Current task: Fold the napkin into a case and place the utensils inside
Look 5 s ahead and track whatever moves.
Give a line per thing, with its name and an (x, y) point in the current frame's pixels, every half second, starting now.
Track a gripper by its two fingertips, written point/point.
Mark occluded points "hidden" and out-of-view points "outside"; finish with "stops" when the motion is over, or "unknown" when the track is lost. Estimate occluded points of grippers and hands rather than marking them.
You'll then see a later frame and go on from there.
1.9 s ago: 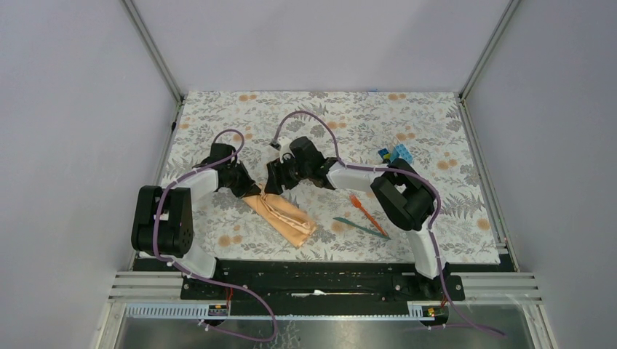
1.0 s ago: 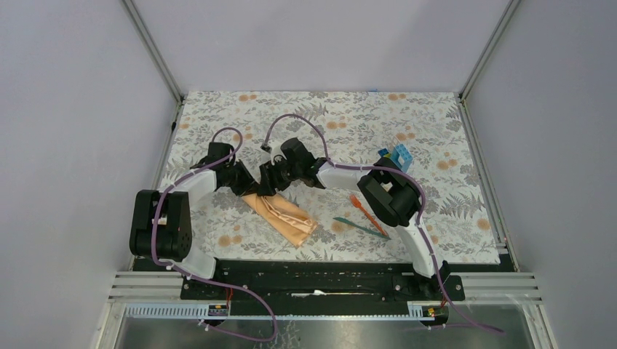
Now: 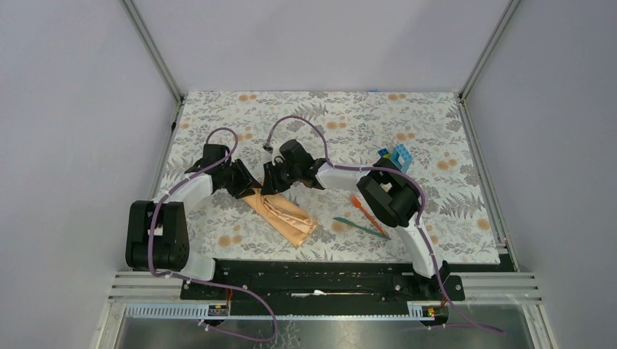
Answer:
robot's left gripper: (255, 192)/(261, 186) (253, 195)/(259, 193) (252, 193)/(258, 191) (250, 196)/(255, 195) (255, 193)/(255, 193) (254, 192)/(254, 192) (253, 196)/(253, 196) (253, 195)/(253, 195) (255, 193)/(255, 193) (252, 195)/(252, 195) (251, 196)/(251, 196)
robot's right gripper: (262, 193)/(265, 191) (263, 192)/(263, 192) (263, 191)/(263, 191) (262, 191)/(262, 191) (260, 191)/(260, 191) (257, 191)/(257, 191) (262, 192)/(266, 194) (263, 185)/(266, 187) (258, 193)/(258, 193) (258, 204)/(258, 204) (253, 207)/(256, 207)

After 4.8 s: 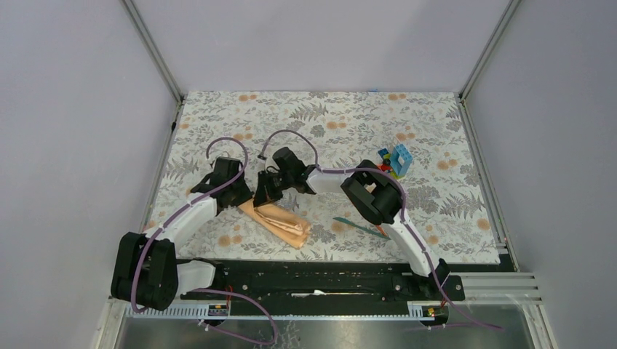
robot's left gripper: (250, 196)/(250, 196) (250, 198)/(250, 198) (249, 198)/(249, 198) (249, 197)/(249, 197) (247, 198)/(247, 198) (247, 200)/(247, 200) (247, 200)/(247, 200) (247, 200)/(247, 200) (248, 200)/(248, 200) (248, 198)/(263, 191) (283, 226)/(306, 218)
robot's right gripper: (252, 206)/(253, 206) (259, 204)/(263, 204) (253, 195)/(256, 195) (254, 206)/(254, 206) (254, 211)/(257, 212) (256, 202)/(263, 201) (261, 191)/(269, 189) (270, 184)/(280, 182) (276, 179)/(288, 179) (301, 202)/(309, 203) (317, 194)/(333, 198)

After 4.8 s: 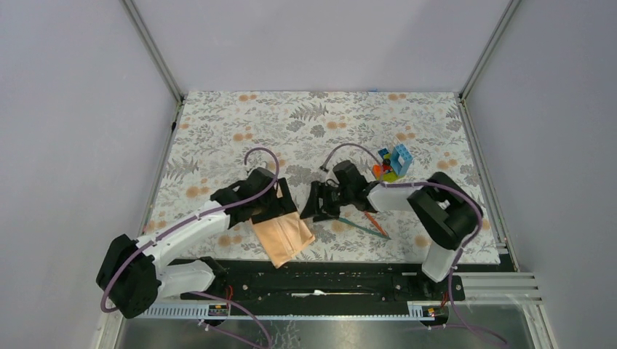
peach cloth napkin: (278, 226) (278, 227) (279, 226) (279, 226) (276, 225) (273, 226) (270, 228) (269, 228) (269, 228) (281, 220) (299, 211)
robot's left gripper: (272, 216)/(295, 208) (308, 232)/(331, 225) (299, 236)/(321, 229) (298, 234)/(314, 229) (302, 233)/(302, 233) (298, 230)/(298, 230) (291, 231)/(291, 231) (289, 232)/(289, 232) (289, 232)/(289, 232) (299, 228)/(299, 228) (332, 213)/(332, 213)
robot's right gripper: (301, 216)/(313, 218) (343, 191)/(362, 196) (346, 200)/(365, 205) (346, 201)/(364, 206) (336, 199)/(354, 203) (305, 199)/(320, 205) (282, 200)/(295, 208) (275, 191)/(283, 197) (276, 192)/(280, 194) (285, 192)/(285, 192) (305, 179)/(305, 179)

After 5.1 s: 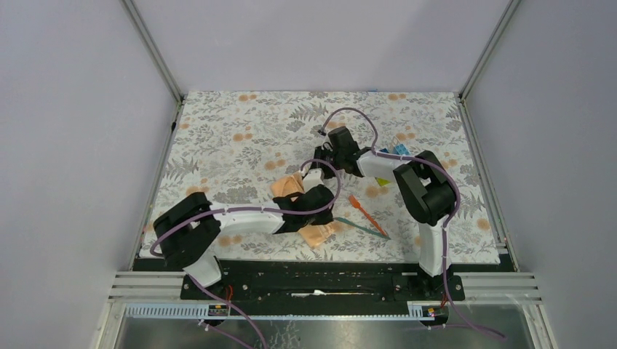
peach cloth napkin: (303, 210) (292, 218) (291, 220) (296, 216) (302, 213) (302, 210) (303, 210) (294, 209) stops
robot's left gripper: (331, 214)/(331, 214) (318, 225)/(318, 225) (314, 224)/(322, 223) (286, 212)/(293, 209) (276, 217)/(279, 215) (285, 212)/(287, 210) (270, 214)/(282, 208) (261, 202)/(272, 190) (266, 198)/(276, 176) (270, 199)/(277, 182) (264, 207)/(275, 192)
robot's right gripper: (306, 178)/(306, 178) (293, 188)/(293, 188) (289, 186)/(289, 186) (289, 185)/(289, 185) (288, 185)/(288, 185) (280, 193)/(280, 193) (281, 200)/(281, 200) (277, 201)/(277, 201) stops

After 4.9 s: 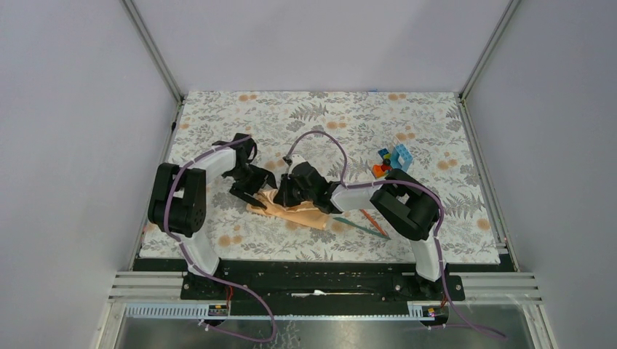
robot's left gripper: (265, 207)/(276, 191) (268, 199)/(268, 199) (267, 200)/(267, 200) (268, 197)/(268, 197) (268, 194)/(269, 194) (264, 190)/(278, 179) (253, 181)/(270, 168) (255, 193)/(278, 186) (258, 185)/(281, 182) (258, 182)/(274, 181) (260, 181)/(264, 180)
robot's right gripper: (275, 200)/(275, 200) (268, 200)/(272, 198) (286, 205)/(298, 185) (296, 220)/(304, 203) (296, 216)/(301, 205) (296, 213)/(296, 212) (295, 213)/(295, 212) (291, 213)/(292, 213) stops

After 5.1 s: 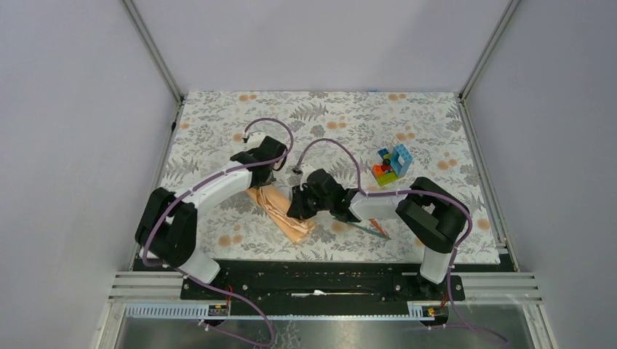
robot's left gripper: (259, 180)/(260, 180) (257, 182)/(257, 182) (258, 183)/(258, 183) (259, 181)/(259, 181) (259, 180)/(259, 180) (257, 181)/(257, 181) (256, 182)/(256, 182) (255, 183)/(256, 183) (233, 191)/(251, 174) (261, 229)/(265, 222) (278, 228)/(278, 228)
robot's right gripper: (287, 214)/(289, 213) (262, 202)/(271, 192) (261, 199)/(268, 191) (259, 193)/(265, 186) (258, 201)/(272, 187) (291, 221)/(305, 201) (293, 231)/(302, 212) (301, 216)/(301, 216) (298, 218)/(298, 218) (295, 221)/(295, 221) (292, 222)/(292, 222)

